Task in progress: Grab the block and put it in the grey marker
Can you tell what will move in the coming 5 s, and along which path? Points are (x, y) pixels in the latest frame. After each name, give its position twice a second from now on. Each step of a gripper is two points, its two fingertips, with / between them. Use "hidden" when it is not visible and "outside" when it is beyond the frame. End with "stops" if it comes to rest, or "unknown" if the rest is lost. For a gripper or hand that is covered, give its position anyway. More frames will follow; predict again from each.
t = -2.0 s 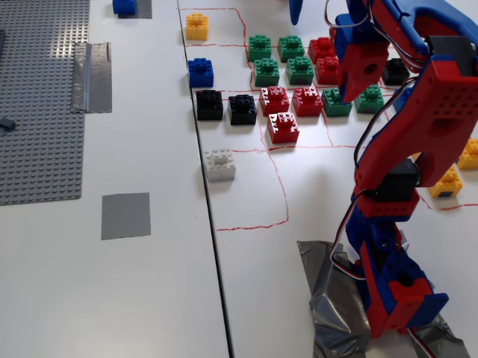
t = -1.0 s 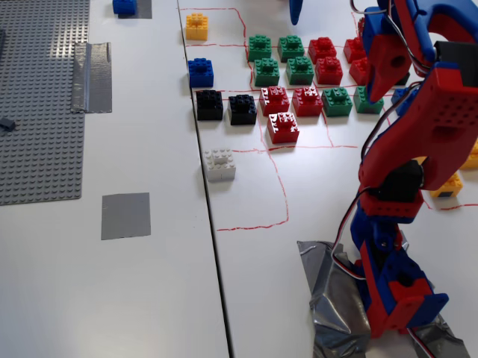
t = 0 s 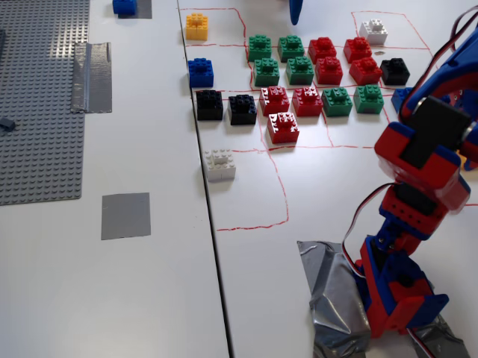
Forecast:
red and blue gripper: (448, 127)/(471, 149) (446, 145)/(469, 165) (443, 152)/(468, 172) (440, 156)/(467, 176) (438, 161)/(465, 181) (435, 166)/(461, 187) (434, 171)/(459, 191) (433, 174)/(457, 193) (433, 176)/(455, 195) stops

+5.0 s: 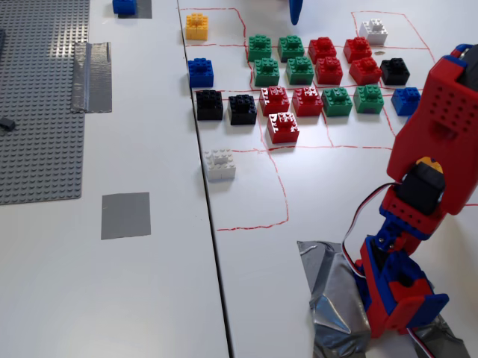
yellow block: (445, 182) (445, 182) (445, 182) (401, 146) (356, 111) (311, 75) (229, 103) (195, 137) (162, 172) (128, 207) (129, 205)
red and blue gripper: (435, 176)/(453, 194) (438, 175)/(450, 194) (438, 175)/(448, 194) (394, 138)/(408, 158) (350, 101)/(368, 122) (305, 64)/(328, 87) (220, 88)/(246, 113) (187, 124)/(212, 149) (153, 160)/(178, 185) (119, 195)/(144, 222) (129, 165)/(155, 189)

